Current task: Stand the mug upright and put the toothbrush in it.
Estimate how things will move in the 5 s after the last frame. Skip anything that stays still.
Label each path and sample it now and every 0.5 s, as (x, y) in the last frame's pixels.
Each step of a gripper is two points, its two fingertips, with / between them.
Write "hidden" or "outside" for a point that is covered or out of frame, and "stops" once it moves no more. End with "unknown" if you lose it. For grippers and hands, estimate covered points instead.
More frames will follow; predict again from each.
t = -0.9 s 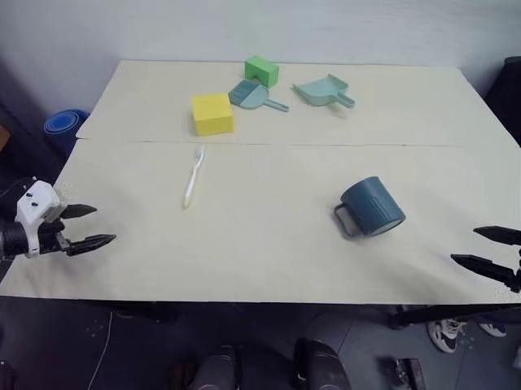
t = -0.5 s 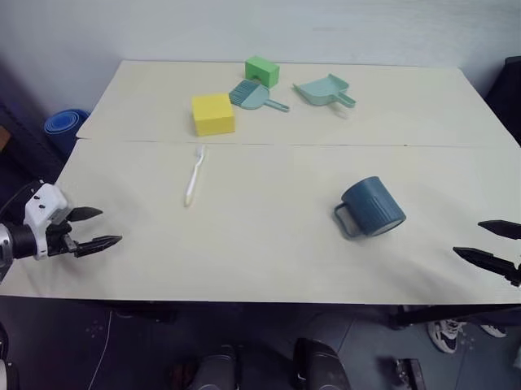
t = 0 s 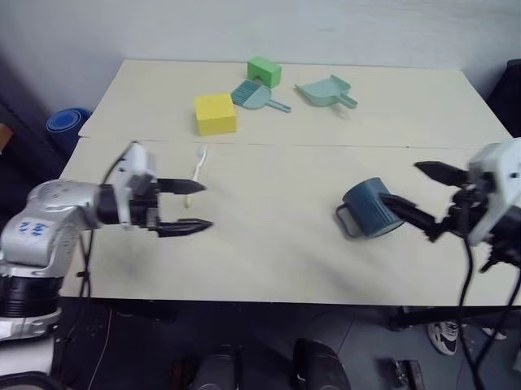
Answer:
dark teal mug: (371, 207) (373, 208) (390, 205) (372, 193) (311, 158) (297, 169) (302, 176) (314, 177) stops
white toothbrush: (196, 175) hidden hidden hidden hidden (185, 176) (185, 176) (197, 174) stops
left gripper: (207, 188)/(214, 223) (277, 195)/(272, 236) (281, 192)/(277, 234) (276, 188)/(274, 230) (248, 164)/(255, 203) (239, 162)/(248, 199) (245, 167)/(253, 203) (206, 164)/(206, 175) (205, 170)/(211, 174) (205, 166)/(210, 170) (183, 153)/(181, 159)
right gripper: (414, 164)/(379, 195) (368, 197)/(340, 210) (374, 199)/(346, 210) (362, 186)/(339, 197) (305, 163)/(283, 168) (283, 178)/(264, 183) (297, 197)/(273, 211) (356, 177)/(335, 216) (381, 170)/(366, 221) (379, 179)/(363, 231) (378, 187)/(361, 237)

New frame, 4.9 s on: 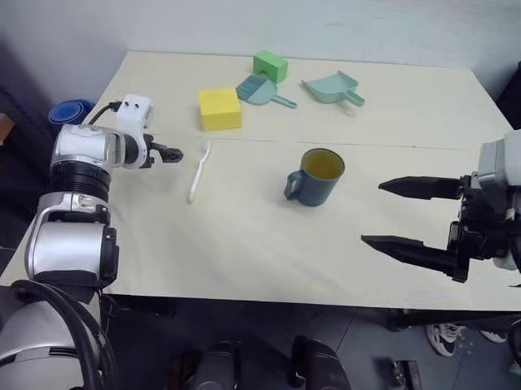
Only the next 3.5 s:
white toothbrush: (199, 171) (200, 171) (201, 170) (204, 167) (285, 105) (344, 98) (327, 135) (309, 152)
left gripper: (182, 153)/(179, 158) (190, 156)/(189, 161) (198, 159)/(199, 163) (208, 158)/(210, 162) (296, 90)/(298, 93) (352, 85)/(356, 89) (308, 81)/(322, 93) (235, 73)/(252, 100)
right gripper: (378, 187)/(361, 237) (380, 185)/(362, 236) (382, 183)/(362, 235) (388, 183)/(366, 233) (409, 187)/(380, 224) (428, 184)/(392, 215) (433, 180)/(399, 211) (435, 180)/(405, 210)

